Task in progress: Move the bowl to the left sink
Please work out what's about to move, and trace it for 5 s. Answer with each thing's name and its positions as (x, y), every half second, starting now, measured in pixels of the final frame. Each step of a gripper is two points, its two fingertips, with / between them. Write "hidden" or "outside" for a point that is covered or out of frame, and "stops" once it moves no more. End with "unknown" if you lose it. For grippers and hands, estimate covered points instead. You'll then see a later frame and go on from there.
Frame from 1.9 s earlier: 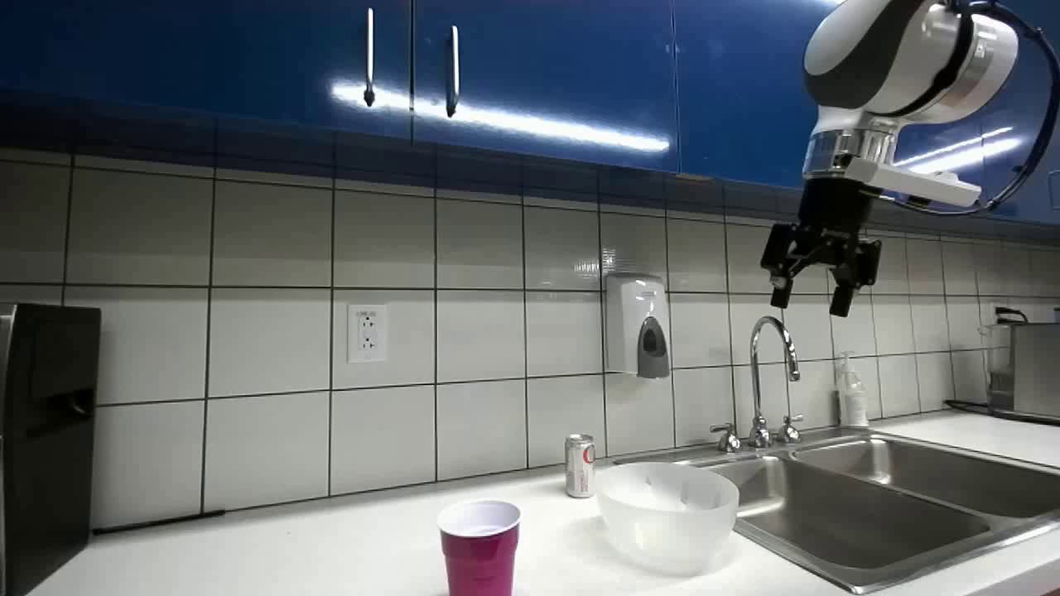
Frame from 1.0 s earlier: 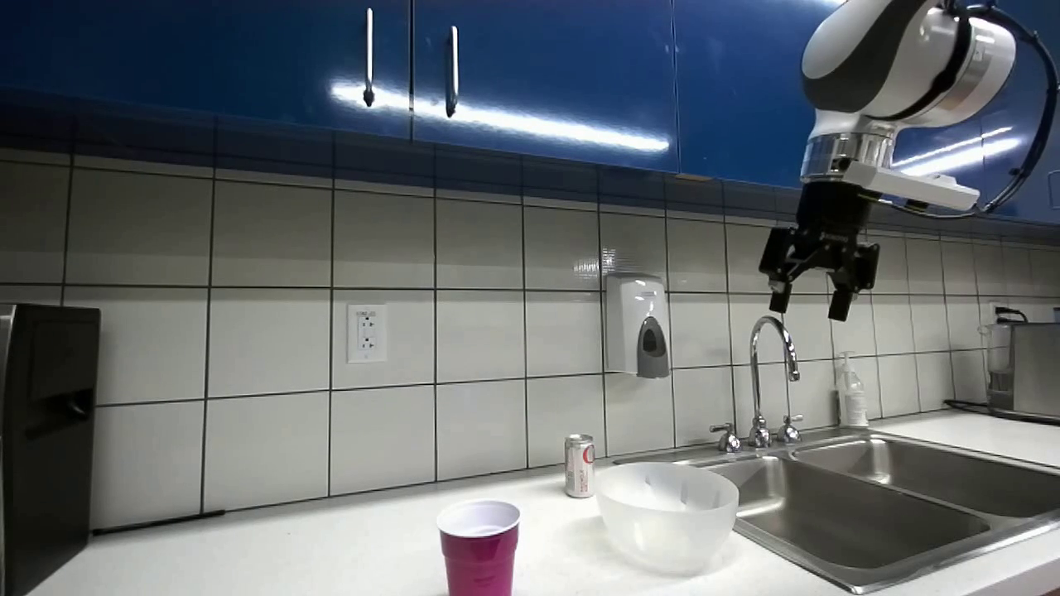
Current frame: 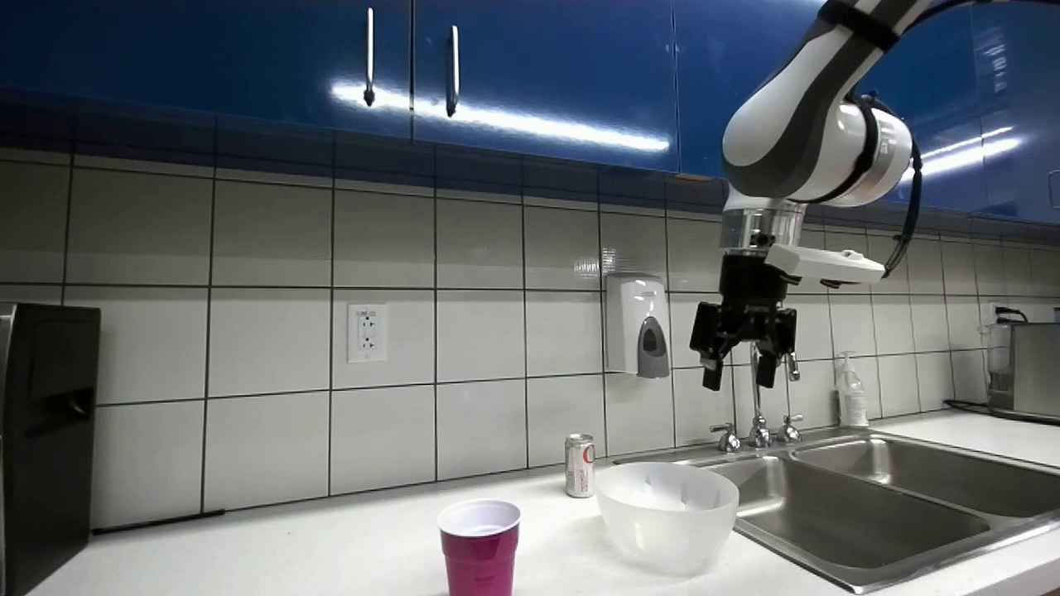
translucent white plastic bowl: (667, 517) (667, 517) (667, 517) (667, 517) (667, 517) (667, 517) (667, 517) (686, 519) (694, 518) (697, 493) (725, 470)
gripper: (760, 385)/(714, 389) (718, 412)/(668, 420) (698, 442)/(647, 459) (673, 466)/(622, 484) (662, 493)/(611, 512) (656, 497)/(606, 516) (646, 505)/(611, 519) (631, 514)/(626, 516) (629, 512)/(627, 513) (632, 489)/(630, 490) (646, 453)/(644, 454)

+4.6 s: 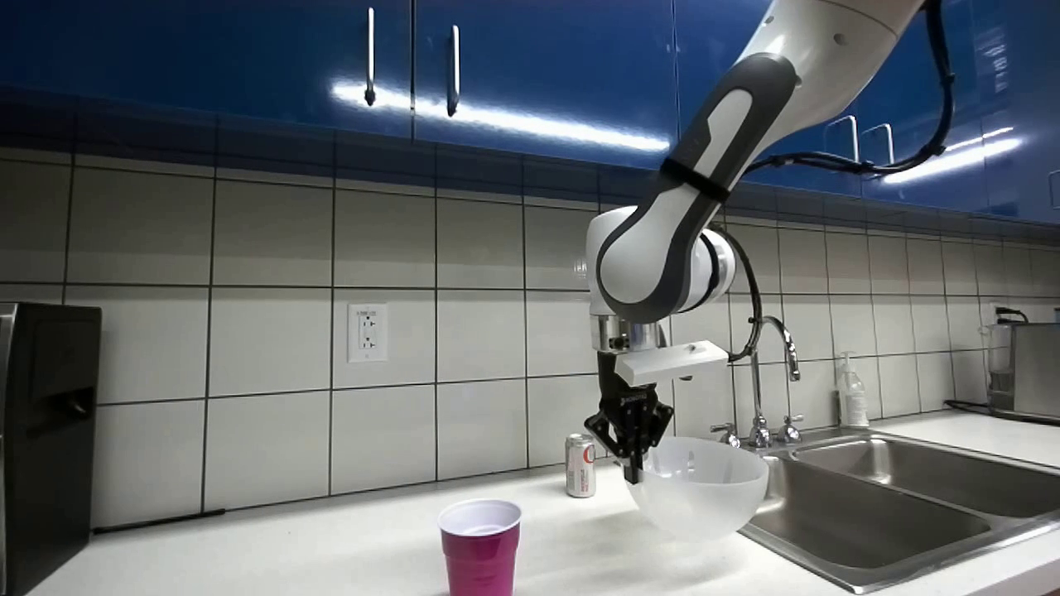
translucent white plastic bowl: (697, 487) (732, 466) (766, 446) (812, 439) (846, 445) (848, 456) (844, 469) (849, 495) (855, 526) (848, 537) (848, 538)
gripper: (634, 480)/(632, 480) (653, 448)/(650, 449) (699, 430)/(697, 431) (747, 427)/(745, 428) (784, 432)/(782, 433) (786, 447)/(784, 448) (782, 461)/(780, 462) (788, 486)/(786, 487) (795, 520)/(793, 520) (790, 517)/(779, 520) (796, 501)/(759, 507)

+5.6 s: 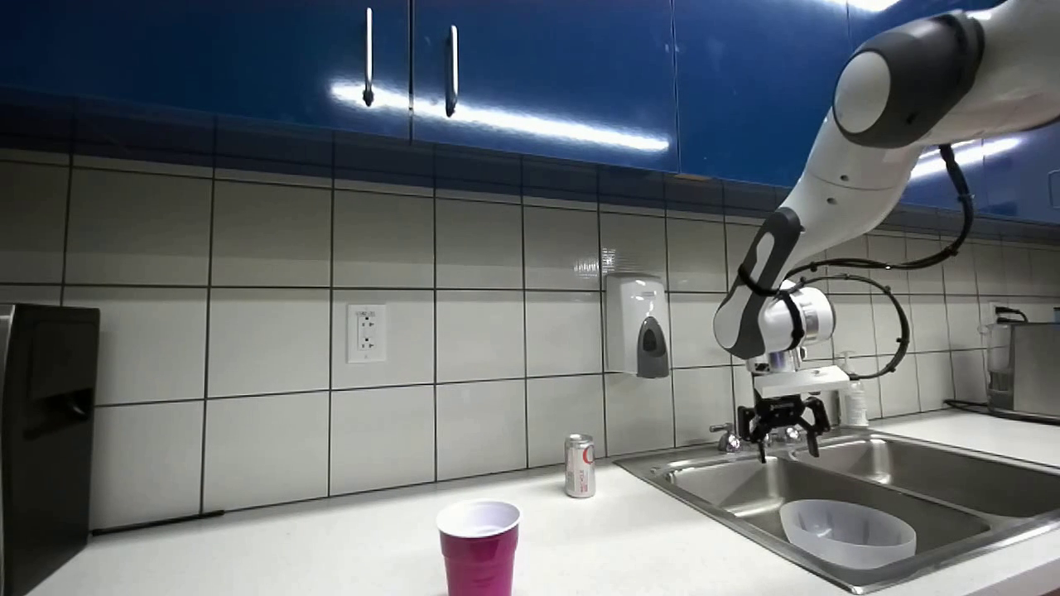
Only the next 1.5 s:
gripper: (812, 455)/(766, 462) (851, 435)/(799, 441) (882, 424)/(830, 433) (899, 422)/(848, 435)

